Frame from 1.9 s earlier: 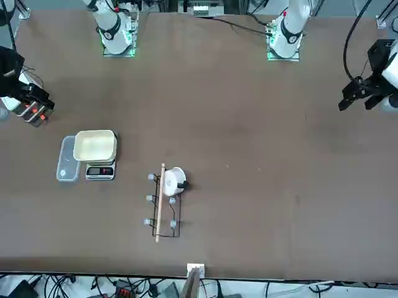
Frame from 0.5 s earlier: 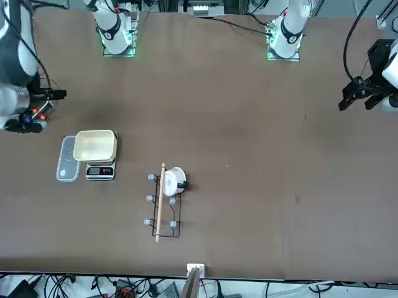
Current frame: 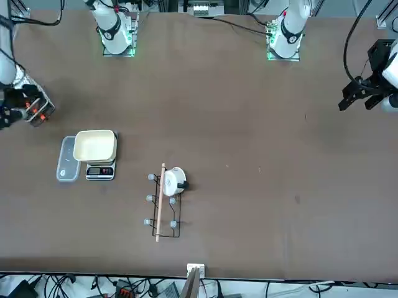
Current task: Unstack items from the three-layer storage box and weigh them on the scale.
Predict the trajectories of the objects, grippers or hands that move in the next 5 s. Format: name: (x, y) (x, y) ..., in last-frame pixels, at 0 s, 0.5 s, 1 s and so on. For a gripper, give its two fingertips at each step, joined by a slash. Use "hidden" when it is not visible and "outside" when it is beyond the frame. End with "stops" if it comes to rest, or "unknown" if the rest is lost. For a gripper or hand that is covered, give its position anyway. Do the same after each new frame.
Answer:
left gripper: (42, 99)/(36, 89) (34, 101)/(30, 92) (37, 104)/(33, 95) (37, 105)/(33, 98) (36, 106)/(32, 101) (35, 107)/(31, 103) stops

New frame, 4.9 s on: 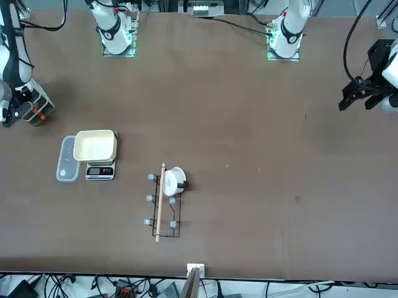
translucent middle drawer with orange handle: (30, 102) (30, 102) (31, 107) (33, 115) stops
left gripper: (34, 108)/(32, 106) (34, 109)/(32, 106) (37, 113)/(35, 111) (41, 120)/(39, 118) (43, 123)/(39, 119) (47, 117)/(40, 108) (36, 107)/(28, 97) (32, 105)/(23, 95) (39, 110)/(31, 102) (39, 112)/(32, 105) (39, 113)/(33, 107)

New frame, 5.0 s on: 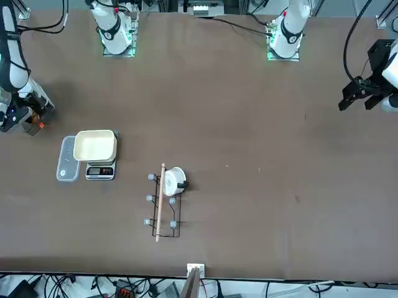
translucent middle drawer with orange handle: (34, 117) (34, 117) (34, 117) hidden hidden hidden hidden hidden (33, 115) (31, 108) (30, 102)
brown toy chicken drumsticks: (34, 113) (30, 110) (30, 108) (71, 130) (95, 145) (99, 147) stops
left gripper: (39, 113)/(33, 107) (35, 108)/(29, 102) (34, 107)/(30, 101) (76, 133)/(72, 126) (96, 144)/(94, 137) (81, 133)/(78, 125) (68, 127)/(63, 119) (54, 120)/(49, 112) (44, 120)/(41, 115) (39, 114)/(36, 110) (36, 109)/(33, 105)

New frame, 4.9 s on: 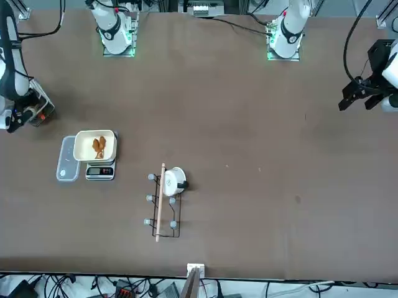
translucent bottom drawer with orange handle: (37, 108) (37, 108) (37, 108) (37, 108) (37, 108) (37, 108) (37, 108) (37, 108) (37, 108) (38, 109) (40, 116)
left gripper: (35, 109)/(32, 106) (37, 108)/(34, 104) (41, 110)/(37, 104) (48, 114)/(42, 109) (47, 115)/(42, 110) (46, 116)/(41, 111) (46, 116)/(41, 112) (45, 116)/(42, 113) (44, 116)/(42, 114) (45, 117)/(43, 115) (49, 124)/(47, 122)

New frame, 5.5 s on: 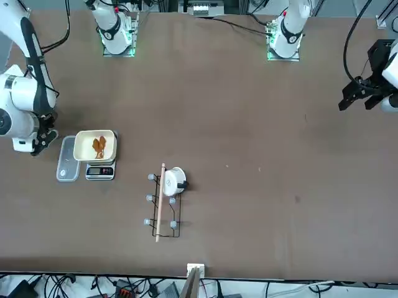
off-white toy dumpling: hidden (43, 119) (43, 119) (43, 119) (43, 119) (43, 119) (43, 119) (43, 119) (38, 114) (38, 113) (57, 126)
left gripper: (50, 126)/(47, 124) (52, 118)/(47, 112) (52, 115)/(46, 108) (51, 116)/(43, 109) (50, 117)/(41, 111) (49, 117)/(40, 112) (48, 118)/(40, 113) (48, 118)/(40, 114) (43, 112)/(35, 108) (43, 110)/(35, 106) (62, 123)/(55, 119)

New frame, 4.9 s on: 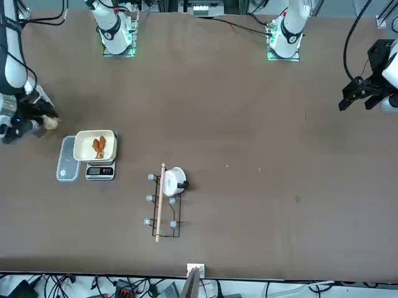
translucent bottom drawer with orange handle: (42, 120) hidden hidden hidden hidden (42, 120) (42, 119) (39, 113) (38, 109) stops
off-white toy dumpling: (50, 122) (77, 138) (86, 149) (88, 152) stops
left gripper: (56, 119)/(49, 115) (81, 135)/(75, 131) (89, 141)/(84, 135) (81, 134)/(76, 126) (67, 125)/(63, 118) (58, 120)/(54, 114) (51, 122)/(48, 119) (48, 117)/(45, 114) (45, 114)/(42, 111) (47, 113)/(43, 110) (49, 112)/(45, 109)

